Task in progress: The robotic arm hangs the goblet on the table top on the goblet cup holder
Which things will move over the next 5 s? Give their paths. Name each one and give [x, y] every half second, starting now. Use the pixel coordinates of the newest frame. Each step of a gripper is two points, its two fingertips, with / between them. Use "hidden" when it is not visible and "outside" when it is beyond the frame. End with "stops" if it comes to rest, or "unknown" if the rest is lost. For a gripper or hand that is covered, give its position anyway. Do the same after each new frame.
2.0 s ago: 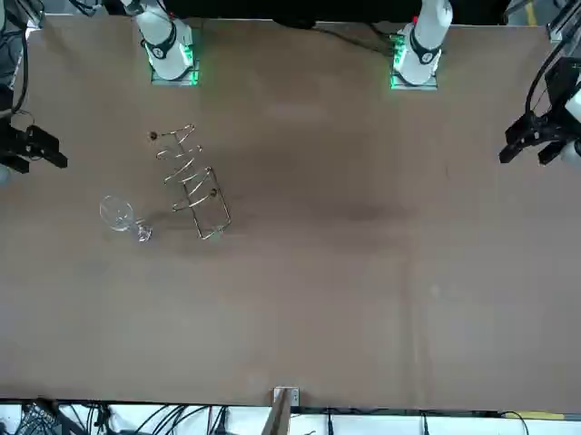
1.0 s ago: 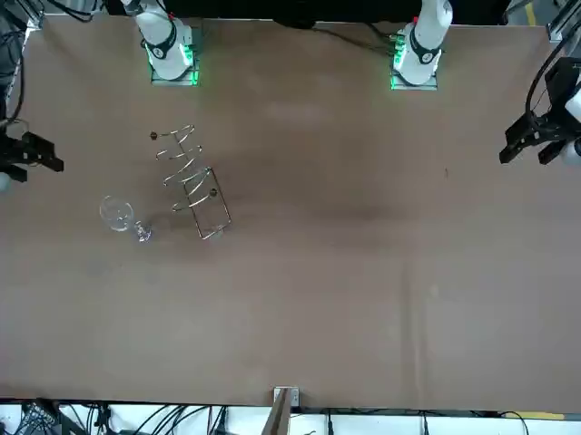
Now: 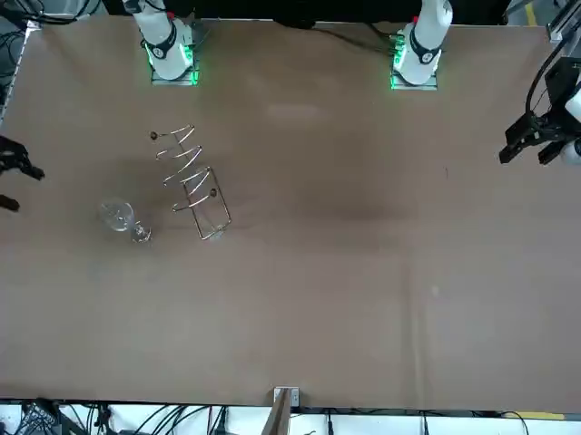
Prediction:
left gripper: [43, 176]/[18, 208] [65, 200]/[48, 233] [80, 215]/[69, 248] [88, 222]/[79, 254] [102, 228]/[93, 259] [111, 230]/[103, 261] [117, 228]/[109, 259] [125, 226]/[117, 257] [132, 223]/[124, 254] [137, 223]/[129, 253] [139, 225]/[131, 254]

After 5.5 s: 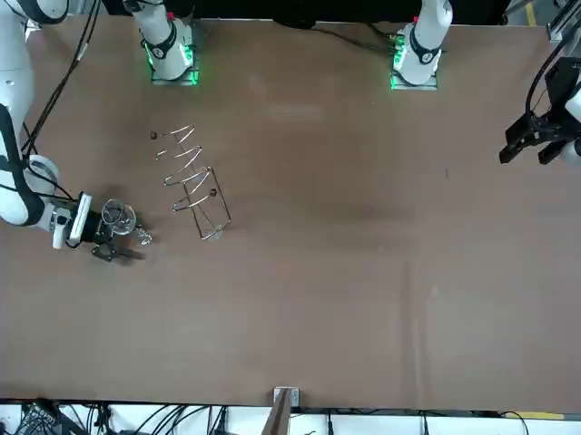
left gripper: [142, 227]/[133, 256] [143, 227]/[135, 255] [144, 226]/[136, 254] [148, 227]/[141, 254] [150, 228]/[145, 254] [150, 228]/[145, 253] [149, 233]/[145, 248] [147, 238]/[145, 244] [146, 240]/[144, 245] [146, 240]/[144, 245] [138, 241]/[137, 246]

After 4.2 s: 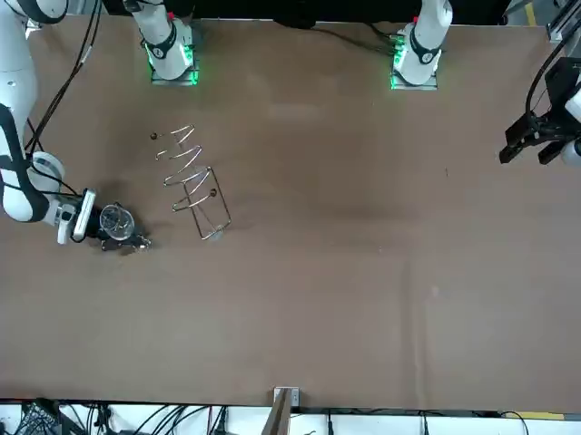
clear glass goblet: [123, 226] [122, 226] [111, 227] [100, 229] [91, 235] [84, 243] [77, 252] [77, 251] [78, 240] [82, 219] [86, 198]
left gripper: [146, 240]/[144, 245] [145, 240]/[143, 245] [131, 242]/[130, 246] [118, 244]/[116, 248] [104, 244]/[102, 248] [90, 242]/[88, 246] [76, 240]/[74, 245] [76, 226]/[73, 231] [78, 207]/[76, 212] [83, 183]/[82, 188] [88, 159]/[88, 163]

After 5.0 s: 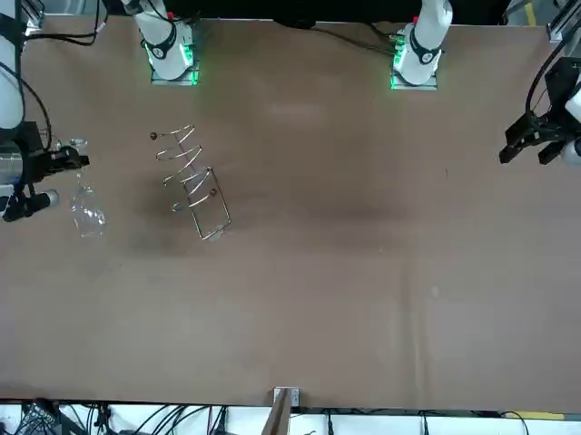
clear glass goblet: [86, 198] [89, 198] [98, 203] [103, 207] [108, 210] [115, 211] [127, 216] [140, 226] [150, 232] [155, 230] [159, 227]
left gripper: [88, 159]/[88, 163] [94, 159]/[94, 164] [106, 165]/[106, 169] [112, 170]/[112, 175] [118, 175]/[118, 180] [125, 179]/[125, 184] [135, 188]/[136, 193] [148, 200]/[149, 205] [158, 209]/[159, 214] [162, 207]/[163, 213] [167, 205]/[167, 211]

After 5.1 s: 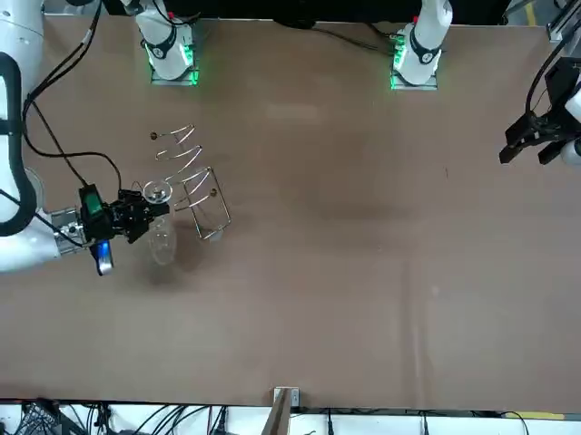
clear glass goblet: [161, 227] [164, 221] [168, 218] stops
left gripper: [168, 205]/[169, 210] [171, 201]/[172, 206] [175, 199]/[176, 204] [181, 199]/[182, 205] stops

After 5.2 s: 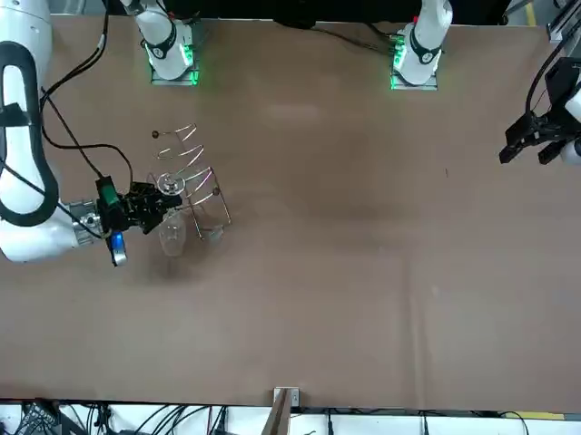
clear glass goblet: [172, 217] [172, 222] [171, 227] [174, 228] [172, 228] [164, 226] [159, 224] [164, 221] [170, 219] stops
left gripper: [182, 198]/[182, 203] [181, 203]/[182, 208] [181, 208]/[182, 214] [184, 208]/[185, 214] [182, 207]/[183, 213] [173, 205]/[174, 211] [168, 203]/[169, 209] [173, 201]/[174, 206] [179, 199]/[179, 204] [181, 198]/[182, 203] [183, 197]/[184, 202]

